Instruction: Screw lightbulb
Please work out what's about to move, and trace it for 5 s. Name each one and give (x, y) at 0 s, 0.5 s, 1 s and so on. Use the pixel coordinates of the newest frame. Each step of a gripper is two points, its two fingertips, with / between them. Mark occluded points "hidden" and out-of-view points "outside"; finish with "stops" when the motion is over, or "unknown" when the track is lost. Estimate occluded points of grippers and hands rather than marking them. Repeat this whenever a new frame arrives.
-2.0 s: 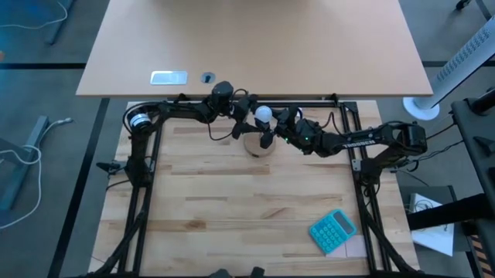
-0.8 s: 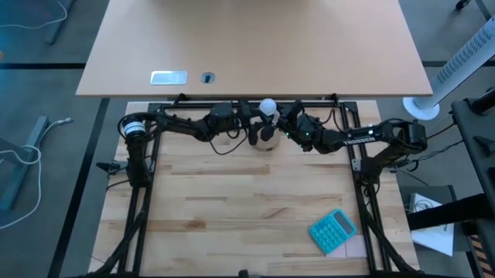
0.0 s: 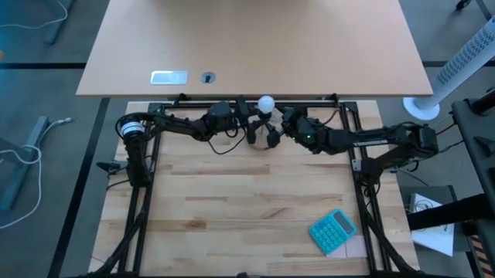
white lightbulb: (266, 105) (269, 128) (271, 145) (270, 145) (270, 144) (270, 144) (269, 144) (269, 143) (270, 143) (270, 135) (269, 124)
lamp with round wooden base and black socket: (264, 130) (265, 151) (267, 168) (267, 168) (267, 168) (267, 168) (267, 168) (267, 167) (267, 167) (266, 157) (265, 144)
robot's left gripper: (266, 111)/(269, 118) (271, 134)/(271, 142) (274, 153)/(273, 161) (276, 152)/(274, 164) (273, 152)/(271, 167) (264, 152)/(261, 167) (256, 147)/(255, 162) (255, 142)/(256, 157) (271, 147)/(270, 162) (273, 150)/(273, 157) (271, 130)/(273, 137)
robot's right gripper: (263, 121)/(276, 108) (271, 138)/(277, 119) (275, 148)/(276, 127) (273, 157)/(272, 136) (269, 154)/(269, 133) (269, 153)/(270, 135) (266, 155)/(267, 139) (266, 150)/(269, 136) (266, 150)/(269, 136) (266, 150)/(269, 135) (263, 133)/(269, 119)

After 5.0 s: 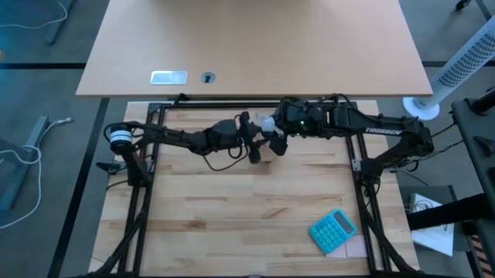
white lightbulb: (269, 124) (266, 111) (266, 110) (271, 124) (273, 139) (274, 146) (275, 147) (274, 137) (273, 121) (273, 106) (277, 116)
lamp with round wooden base and black socket: (265, 144) (259, 128) (257, 127) (262, 141) (265, 158) (267, 165) (267, 167) (268, 158) (267, 141) (263, 125) (267, 135)
robot's left gripper: (271, 130)/(273, 137) (262, 113)/(266, 119) (258, 110)/(263, 116) (268, 131)/(270, 138) (273, 144)/(272, 152) (274, 153)/(273, 161) (275, 153)/(274, 160) (274, 143)/(275, 151) (270, 124)/(273, 130) (268, 107)/(273, 113) (270, 114)/(274, 120)
robot's right gripper: (263, 133)/(269, 119) (260, 117)/(269, 106) (255, 116)/(267, 104) (273, 140)/(277, 121) (274, 151)/(270, 130) (275, 158)/(268, 137) (276, 158)/(270, 141) (273, 149)/(270, 134) (268, 129)/(272, 114) (267, 109)/(276, 97) (273, 116)/(284, 97)

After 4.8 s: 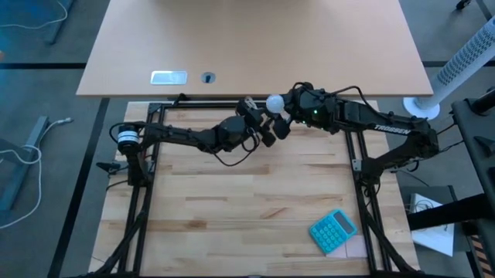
white lightbulb: (275, 104) (280, 134) (280, 140) (280, 141) (280, 134) (278, 117) (277, 112) (279, 129) (280, 147) (279, 148) (278, 151)
lamp with round wooden base and black socket: (263, 123) (272, 154) (273, 162) (273, 164) (274, 158) (270, 138) (265, 128) (266, 145) (270, 168) (271, 172) (272, 176)
robot's left gripper: (270, 107)/(275, 113) (279, 139)/(280, 146) (280, 151)/(279, 159) (280, 149)/(278, 157) (279, 140)/(280, 147) (273, 118)/(277, 125) (268, 107)/(272, 113) (273, 133)/(274, 141) (278, 154)/(277, 162) (279, 156)/(278, 163) (280, 160)/(277, 168)
robot's right gripper: (267, 112)/(278, 97) (280, 137)/(281, 114) (277, 154)/(271, 131) (276, 155)/(271, 133) (274, 147)/(272, 131) (270, 124)/(275, 109) (266, 109)/(276, 97) (274, 138)/(278, 116) (281, 152)/(276, 128) (280, 159)/(272, 136) (281, 162)/(272, 140)

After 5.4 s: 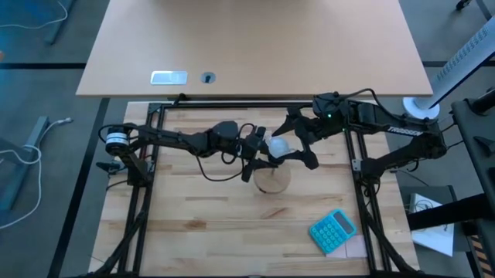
white lightbulb: (278, 148) (278, 137) (278, 112) (273, 110) (272, 132) (271, 149) (271, 145) (271, 142) (271, 135) (268, 115) (263, 112)
lamp with round wooden base and black socket: (273, 174) (275, 164) (271, 139) (262, 129) (264, 153) (266, 172) (268, 168) (269, 165) (270, 158) (264, 136) (259, 134)
robot's left gripper: (280, 158)/(278, 166) (281, 145)/(280, 153) (274, 115)/(277, 122) (269, 112)/(273, 118) (276, 140)/(275, 147) (275, 160)/(271, 167) (275, 160)/(271, 167) (275, 159)/(271, 167) (277, 139)/(275, 147) (266, 100)/(270, 107) (263, 109)/(266, 117)
robot's right gripper: (279, 158)/(272, 136) (275, 146)/(274, 131) (274, 118)/(280, 105) (265, 119)/(276, 105) (281, 132)/(288, 112) (277, 152)/(273, 127) (273, 167)/(264, 143) (272, 165)/(265, 144) (266, 142)/(267, 127) (262, 105)/(272, 92) (263, 122)/(271, 101)

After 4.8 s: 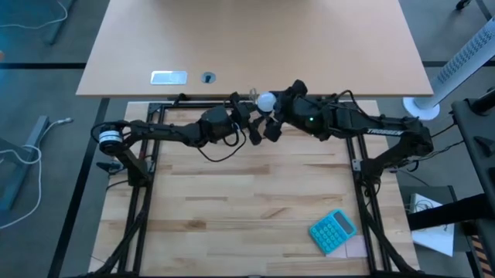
white lightbulb: (266, 103) (258, 127) (260, 145) (264, 149) (266, 152) (267, 156) (267, 154) (265, 134) (264, 114) (264, 116) (268, 150)
lamp with round wooden base and black socket: (261, 123) (258, 151) (263, 171) (263, 173) (263, 175) (264, 178) (265, 175) (262, 156) (259, 137) (260, 138) (265, 170)
robot's left gripper: (265, 103)/(269, 110) (262, 135)/(261, 142) (268, 158)/(264, 165) (270, 158)/(267, 165) (270, 165)/(267, 173) (271, 164)/(267, 171) (271, 160)/(268, 167) (271, 138)/(272, 146) (263, 106)/(267, 112) (264, 123)/(266, 131) (272, 154)/(270, 162)
robot's right gripper: (259, 110)/(269, 93) (274, 144)/(272, 119) (276, 170)/(263, 148) (270, 168)/(258, 145) (271, 171)/(258, 150) (266, 169)/(255, 149) (267, 166)/(258, 150) (261, 147)/(259, 132) (257, 110)/(265, 97) (268, 127)/(274, 104) (270, 161)/(257, 137)

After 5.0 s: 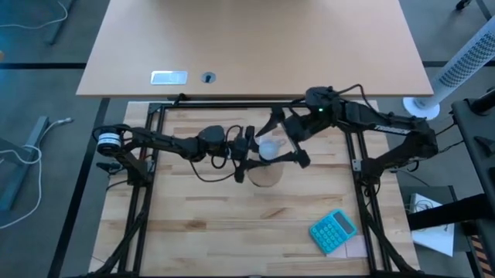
white lightbulb: (268, 150) (268, 155) (268, 161) (265, 151) (265, 122) (264, 117) (262, 129) (257, 130) (246, 133) stops
lamp with round wooden base and black socket: (265, 170) (266, 175) (266, 180) (267, 169) (259, 133) (256, 125) (260, 142) (257, 147) (248, 153) stops
robot's left gripper: (272, 154)/(270, 162) (272, 167)/(270, 175) (272, 168)/(270, 176) (272, 153)/(271, 162) (258, 116)/(262, 121) (260, 119)/(262, 123) (260, 139)/(261, 143) (234, 140)/(236, 144) (220, 140)/(222, 149) (219, 138)/(223, 152) (219, 136)/(222, 154)
robot's right gripper: (270, 161)/(257, 137) (273, 177)/(255, 158) (272, 176)/(257, 160) (263, 162)/(256, 149) (257, 123)/(260, 108) (256, 124)/(259, 109) (256, 142)/(258, 129) (250, 137)/(253, 125) (238, 141)/(241, 130) (238, 143)/(242, 129) (253, 143)/(257, 124)

